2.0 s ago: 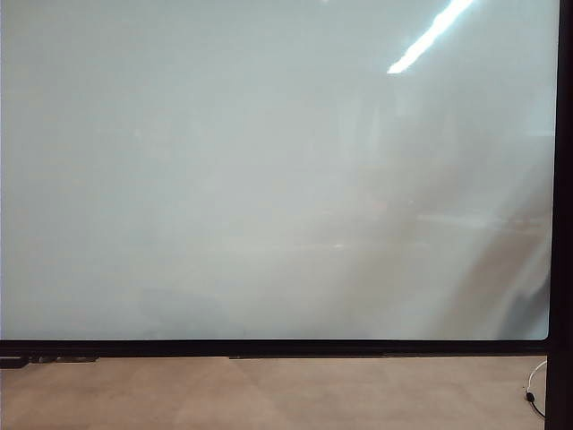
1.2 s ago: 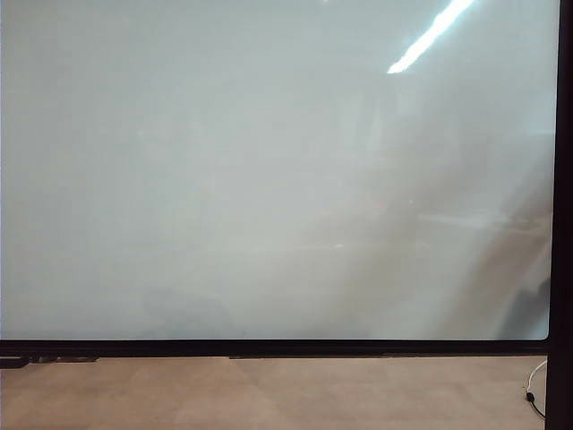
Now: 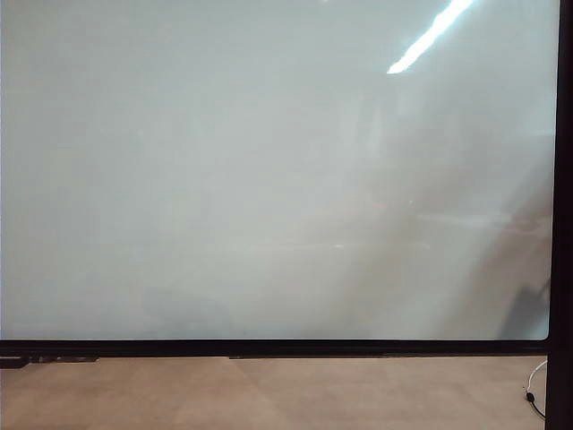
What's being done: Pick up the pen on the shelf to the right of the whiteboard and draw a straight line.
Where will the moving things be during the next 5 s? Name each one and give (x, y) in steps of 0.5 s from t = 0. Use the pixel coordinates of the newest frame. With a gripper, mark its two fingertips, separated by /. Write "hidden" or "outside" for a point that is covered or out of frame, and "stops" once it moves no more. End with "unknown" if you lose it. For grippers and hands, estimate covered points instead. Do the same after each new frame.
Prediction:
white marker pen: hidden hidden hidden hidden hidden (541, 115) (437, 151) (288, 146) (234, 157) (245, 166) (241, 172)
robot's right gripper: outside outside outside outside outside outside (434, 148)/(442, 147) (288, 150)/(296, 150) (251, 154)/(257, 155) (266, 164)/(273, 164) (259, 169)/(265, 170)

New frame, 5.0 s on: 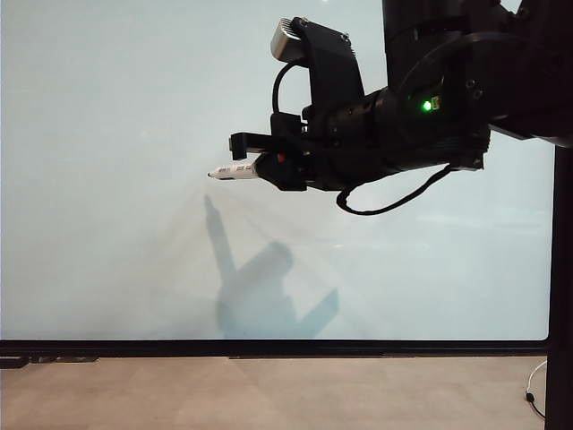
white marker pen: (240, 171) (256, 179) (260, 180) (264, 182) (267, 184) (274, 181) (291, 183) (310, 187) (345, 176) (386, 174) (458, 131)
robot's right gripper: (257, 169)/(264, 170) (273, 176)/(279, 177) (279, 177)/(286, 177) (283, 179)/(289, 179) (287, 181)/(294, 181) (293, 176)/(300, 176) (309, 180)/(316, 180) (329, 183)/(336, 183) (361, 174)/(368, 174) (398, 171)/(406, 170) (475, 122)/(484, 121)

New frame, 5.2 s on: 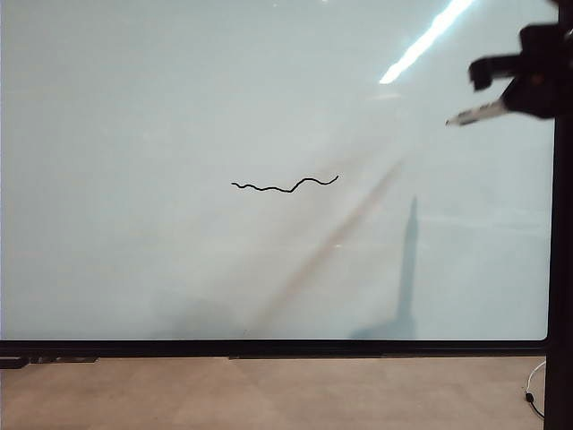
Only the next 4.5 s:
white marker pen: (487, 111) (557, 50) (554, 78) (555, 102) (556, 116) (555, 128) (558, 134) (564, 137) (571, 140) (571, 141)
robot's right gripper: (507, 102)/(515, 101) outside outside outside outside outside outside outside outside outside

